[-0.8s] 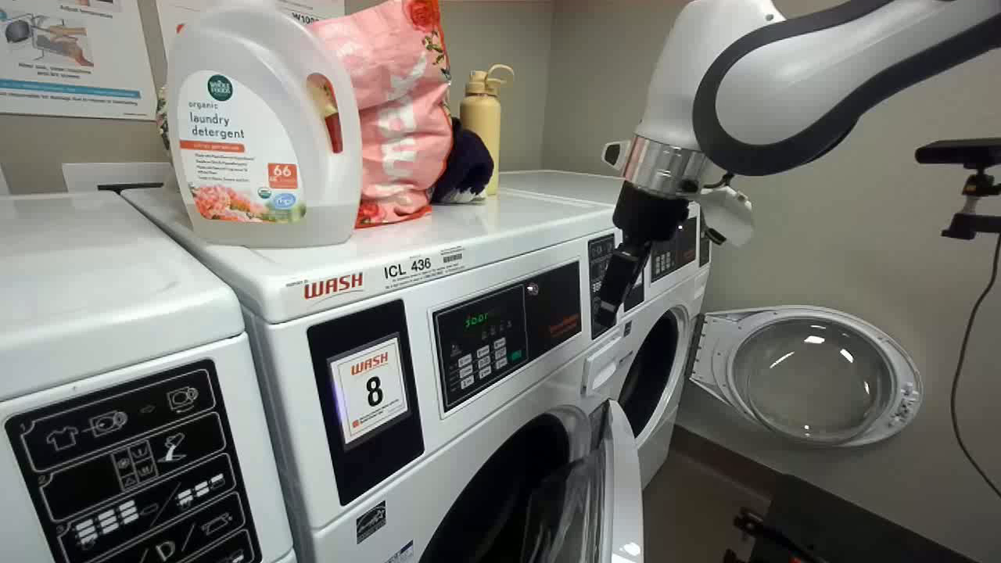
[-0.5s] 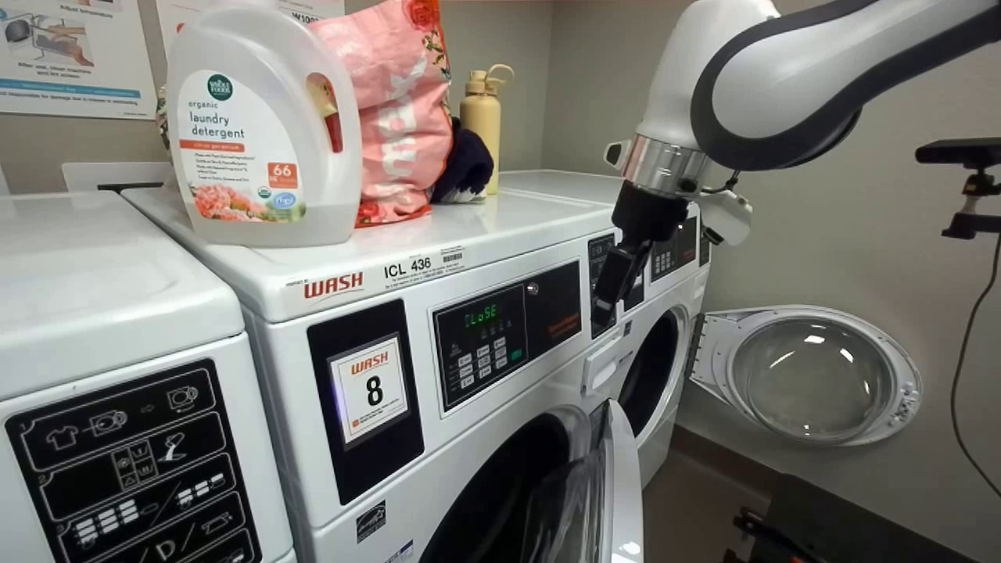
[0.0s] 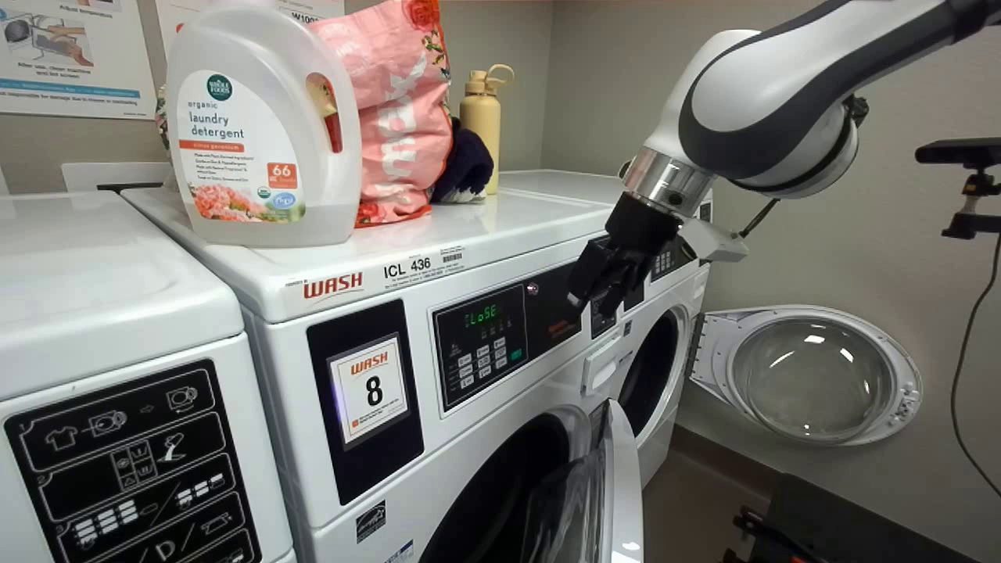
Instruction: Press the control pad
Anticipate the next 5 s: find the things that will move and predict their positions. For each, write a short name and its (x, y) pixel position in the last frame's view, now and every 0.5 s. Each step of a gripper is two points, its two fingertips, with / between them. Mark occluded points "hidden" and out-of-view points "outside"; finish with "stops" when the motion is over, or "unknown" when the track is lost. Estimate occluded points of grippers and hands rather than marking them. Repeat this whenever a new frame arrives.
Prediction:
gripper: (601, 313)/(569, 319) (580, 324)/(538, 307) (565, 328)/(522, 289) (573, 329)/(533, 281) (573, 340)/(534, 288) (553, 360)/(521, 308) (518, 396)/(506, 376) (515, 374)/(514, 374) (527, 353)/(526, 352) stops

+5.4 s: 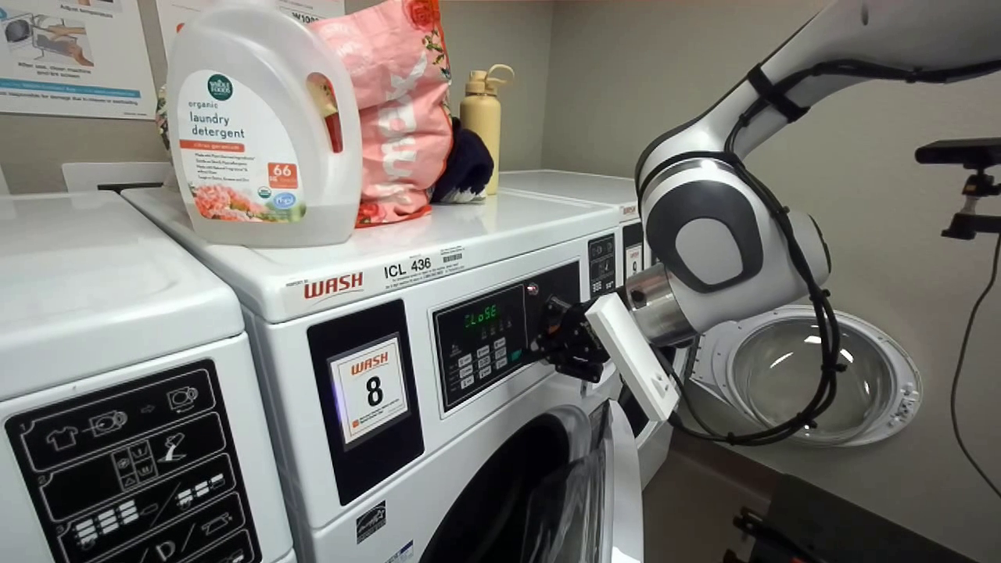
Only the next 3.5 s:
gripper: (526, 362)/(526, 362) (515, 357)/(514, 357) (506, 363)/(506, 362) (507, 362)/(507, 362) (514, 345)/(513, 344) (530, 350)/(530, 349) (556, 336)/(555, 336) (560, 300)/(560, 300)

